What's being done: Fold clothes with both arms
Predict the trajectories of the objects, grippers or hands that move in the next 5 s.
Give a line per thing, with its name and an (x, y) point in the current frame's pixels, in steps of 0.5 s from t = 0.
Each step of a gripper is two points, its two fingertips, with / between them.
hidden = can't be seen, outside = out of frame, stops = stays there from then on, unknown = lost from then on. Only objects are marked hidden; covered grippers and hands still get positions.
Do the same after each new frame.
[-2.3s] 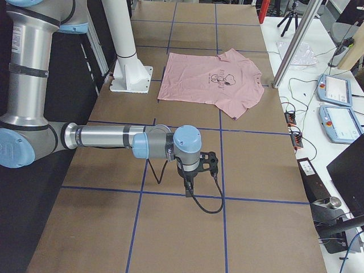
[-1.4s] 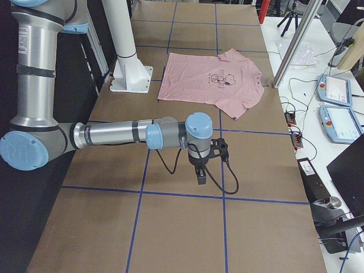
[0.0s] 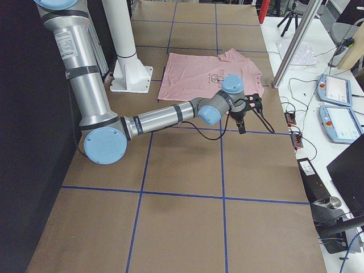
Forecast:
robot's right gripper: (238, 117)/(242, 131) (236, 107)/(237, 118) (234, 109)/(235, 118) (234, 114)/(234, 120) (235, 115)/(235, 121) (236, 115)/(236, 119) (236, 116)/(236, 116) (237, 102)/(237, 102) (236, 90)/(236, 90) (236, 88)/(236, 89) (240, 83)/(239, 87)

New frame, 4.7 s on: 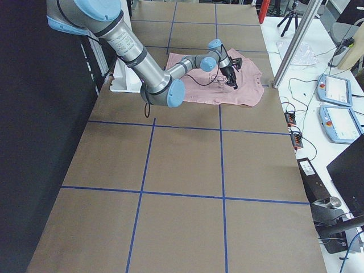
robot's left gripper: outside outside (229, 10)/(225, 14) (233, 28)/(231, 31) (233, 43)/(232, 46) (233, 47)/(233, 50) (232, 50)/(232, 53) (231, 50)/(231, 53) (232, 50)/(231, 53) (232, 51)/(232, 51) (233, 50)/(233, 50)
robot's right gripper: (236, 88)/(236, 89) (242, 80)/(241, 87) (249, 86)/(251, 97) (247, 105)/(251, 118) stops

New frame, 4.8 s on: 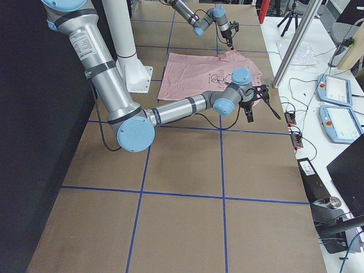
robot's left gripper: (232, 51)/(232, 51) (233, 51)/(233, 51) (232, 61)/(232, 61) (233, 60)/(233, 64) (224, 50)/(223, 57) (206, 46)/(203, 51) (186, 49)/(184, 53) (175, 53)/(175, 55) (173, 54)/(172, 57) stops
robot's right gripper: (247, 107)/(250, 121) (247, 107)/(250, 121) (246, 107)/(250, 121) (246, 105)/(249, 119) (231, 92)/(232, 106) (193, 85)/(191, 97) (168, 86)/(164, 97) (165, 86)/(161, 96) stops

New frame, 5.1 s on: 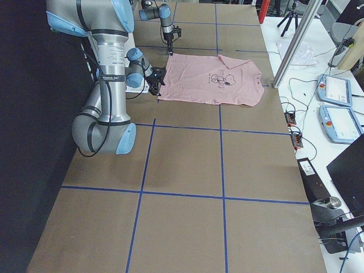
pink T-shirt: (212, 80) (212, 80) (212, 80) (212, 80) (212, 80) (212, 80) (212, 80) (212, 80) (212, 80) (209, 79) (203, 77)
robot's left gripper: (172, 54)/(172, 57) (171, 56)/(171, 56) (171, 56)/(171, 56) (171, 56)/(171, 56) (171, 56)/(171, 56) (171, 56)/(171, 56) (171, 56)/(171, 56) (171, 56)/(171, 56) (171, 55)/(171, 56) (168, 50)/(168, 51) (160, 30)/(160, 30)
robot's right gripper: (164, 86)/(160, 96) (164, 86)/(160, 96) (163, 87)/(159, 96) (161, 90)/(158, 96) (161, 94)/(158, 99) (160, 95)/(157, 100) (160, 96)/(157, 101) (160, 96)/(158, 100) (160, 98)/(160, 98) (162, 90)/(162, 90) (157, 70)/(157, 70)

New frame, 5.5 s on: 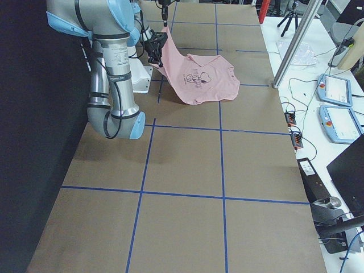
pink T-shirt: (198, 75) (203, 76) (208, 77) (209, 78) stops
robot's left gripper: (166, 28)/(166, 28) (186, 34)/(186, 34) (203, 38)/(203, 38) (220, 45)/(220, 45) (228, 43)/(227, 49) (220, 39)/(218, 46) (197, 50)/(197, 54) (190, 55)/(189, 58) (187, 56)/(187, 60) (185, 58)/(185, 61) (186, 56)/(186, 56)
robot's right gripper: (162, 67)/(162, 67) (187, 69)/(187, 69) (209, 78)/(209, 79) (228, 88)/(228, 88) (241, 94)/(241, 100) (237, 89)/(237, 99) stops

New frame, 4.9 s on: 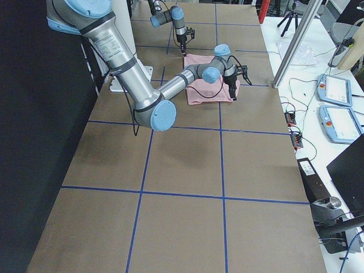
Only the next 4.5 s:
pink T-shirt: (210, 79) (217, 74) (223, 68) (228, 64) stops
robot's left gripper: (186, 57)/(186, 57) (201, 47)/(201, 47) (231, 43)/(231, 43) (247, 43)/(247, 43) (245, 36)/(242, 43) stops
robot's right gripper: (235, 90)/(235, 100) (235, 91)/(235, 101) (234, 91)/(234, 101) (234, 89)/(234, 99) (230, 79)/(228, 89) (223, 72)/(220, 80) (216, 73)/(214, 79) (213, 76)/(211, 81) (211, 77)/(209, 81) (210, 78)/(209, 81)

